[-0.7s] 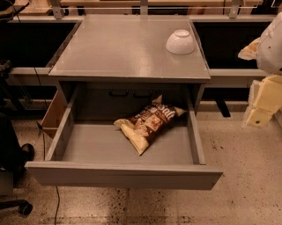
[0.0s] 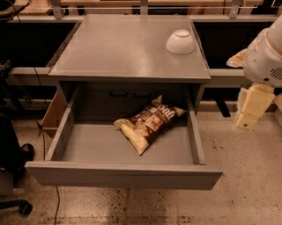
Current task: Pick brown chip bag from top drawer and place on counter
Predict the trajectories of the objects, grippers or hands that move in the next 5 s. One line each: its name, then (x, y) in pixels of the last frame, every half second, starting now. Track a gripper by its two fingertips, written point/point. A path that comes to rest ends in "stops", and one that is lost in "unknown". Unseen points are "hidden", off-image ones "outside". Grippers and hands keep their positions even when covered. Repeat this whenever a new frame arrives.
robot gripper: (228, 63)/(237, 130) (207, 76)/(217, 137) (185, 89)/(197, 144) (174, 92)/(185, 146) (169, 94)/(179, 147) (163, 92)/(171, 141) (156, 93)/(161, 139) (151, 97)/(154, 140) (147, 103)/(148, 136) (145, 109)/(144, 131) (145, 112)/(144, 124)

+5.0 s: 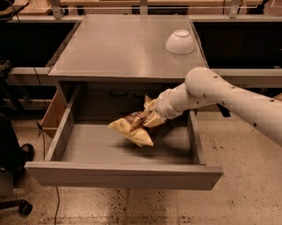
brown chip bag: (145, 123) (151, 116) (158, 101) (160, 79) (145, 58) (128, 42) (113, 37) (103, 38) (101, 44) (100, 47) (100, 47)
robot gripper: (145, 112)/(144, 124) (152, 106)/(153, 118) (161, 91)/(162, 103) (165, 69)/(165, 81) (150, 48)/(149, 60) (133, 33)/(132, 44) (117, 28)/(116, 38) (105, 25)/(103, 38) (103, 20)/(98, 45) (105, 11)/(98, 53) (121, 9)/(114, 62)

